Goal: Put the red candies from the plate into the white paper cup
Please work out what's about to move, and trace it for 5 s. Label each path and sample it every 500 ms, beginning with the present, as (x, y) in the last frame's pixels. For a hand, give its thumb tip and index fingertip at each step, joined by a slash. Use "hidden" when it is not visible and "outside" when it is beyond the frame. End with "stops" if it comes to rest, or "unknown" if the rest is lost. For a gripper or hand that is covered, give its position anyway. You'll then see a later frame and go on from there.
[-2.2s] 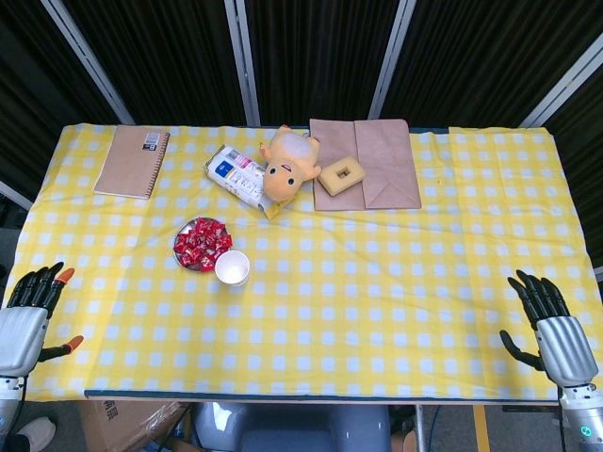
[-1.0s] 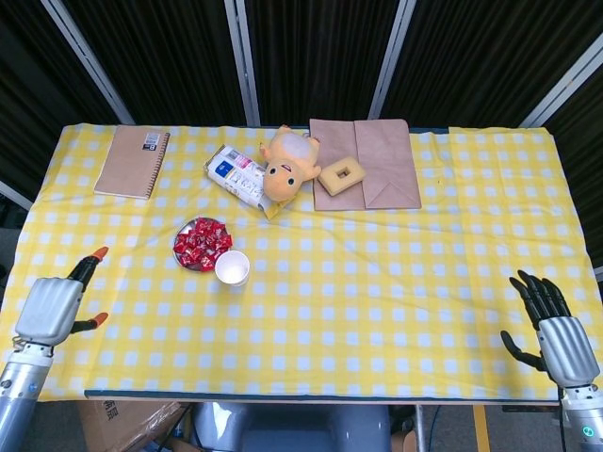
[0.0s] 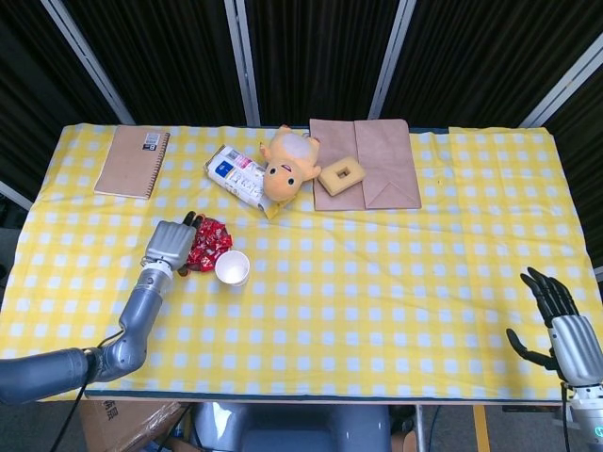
left hand: (187, 273)/(203, 218) (193, 271)/(209, 223) (195, 268)/(210, 220) (197, 265)/(211, 220) (200, 261)/(210, 225) (201, 257)/(208, 232) (199, 254)/(206, 233) (197, 249)/(204, 230) (199, 244)/(207, 225) (218, 251)/(226, 233) (236, 274)/(245, 259)
right hand: (508, 330)/(521, 274) (511, 328)/(525, 273) (512, 328)/(526, 273) (512, 327)/(526, 273) (512, 327)/(528, 272) (513, 327)/(529, 271) (513, 327)/(530, 271) (515, 326)/(532, 271) stops

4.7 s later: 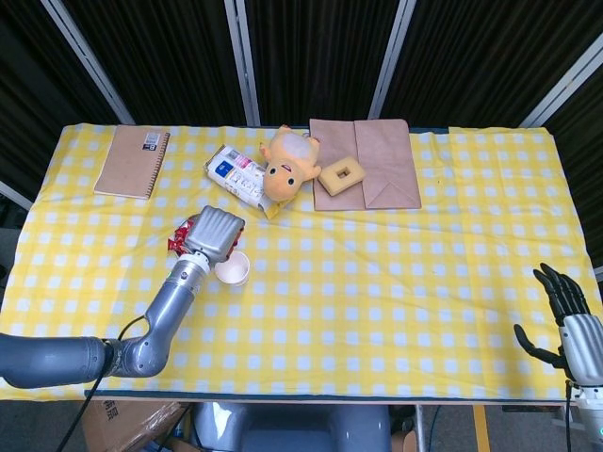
left hand: (229, 256)/(237, 240) (241, 285)/(251, 272) (238, 284)/(249, 269) (239, 283)/(248, 267) (239, 284)/(252, 263) (224, 270)/(245, 224) (180, 267)/(194, 226) (179, 267)/(192, 226) (181, 265)/(192, 226) (186, 263)/(196, 225) (190, 262)/(201, 221)

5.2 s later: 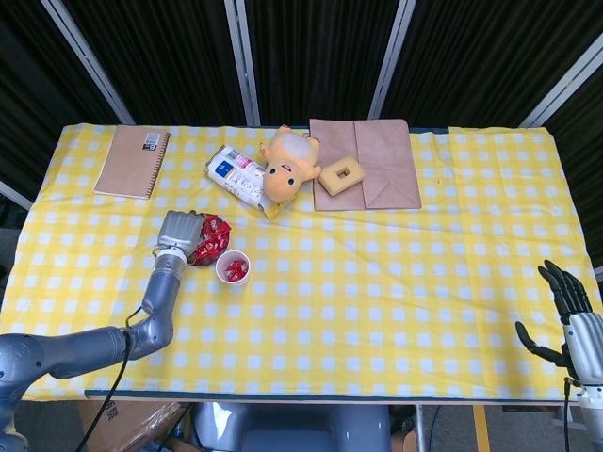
left hand: (192, 261)/(203, 219) (196, 262)/(206, 225) (200, 259)/(207, 231) (199, 259)/(207, 234) (196, 255)/(203, 233) (201, 251)/(208, 231) (213, 252)/(222, 232) (238, 268)/(247, 252) (238, 274)/(249, 255) (232, 280)/(249, 250) (203, 261)/(215, 214)

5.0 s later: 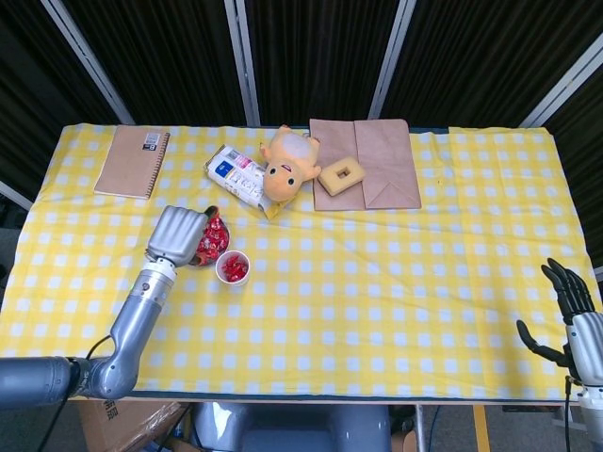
red wrapped candy: hidden (167, 257) (167, 257) (170, 261) (170, 259) (169, 244) (207, 251) (232, 266) stops
left hand: (203, 261)/(215, 214) (159, 266)/(169, 231) (156, 273)/(164, 240) (169, 273)/(174, 251) (167, 271)/(172, 253) (165, 254)/(170, 237) (204, 264)/(210, 244) (226, 278)/(236, 253) (217, 278)/(231, 242) (199, 259)/(210, 218) (191, 252)/(199, 208)

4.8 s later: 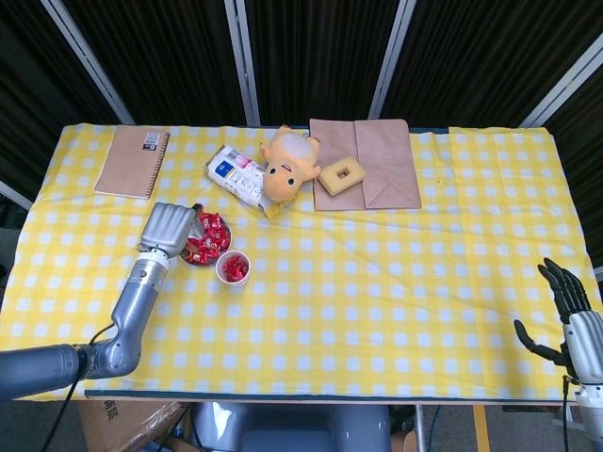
red wrapped candy: (213, 221) (213, 221) (213, 221) (215, 224) (217, 225) hidden hidden hidden hidden (234, 267) (236, 267)
left hand: (192, 251)/(200, 209) (190, 253)/(199, 207) (195, 256)/(204, 211) (202, 256)/(211, 217) (206, 256)/(214, 225) (204, 256)/(211, 235) (202, 253)/(208, 234) (203, 246)/(210, 224) (219, 260)/(231, 236) (227, 276)/(239, 251) (226, 272)/(243, 237)

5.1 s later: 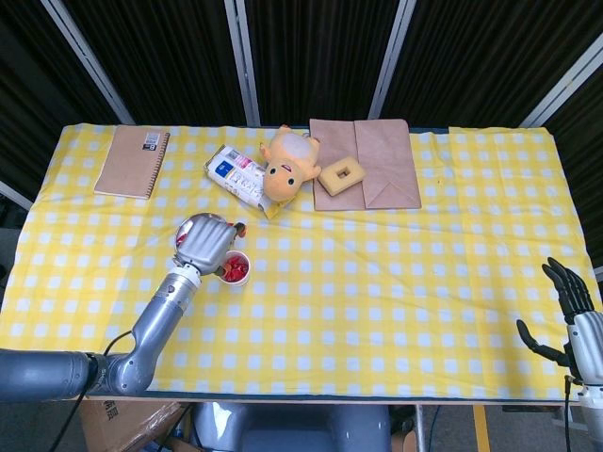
left hand: (226, 270)/(243, 233) (200, 257)/(213, 220) (192, 262)/(205, 229) (206, 262)/(218, 234) (213, 262)/(224, 236) (203, 260)/(213, 233) (201, 259)/(211, 233) (202, 258)/(210, 236) (198, 254)/(206, 234) (200, 251)/(209, 231) (227, 258)/(237, 238)

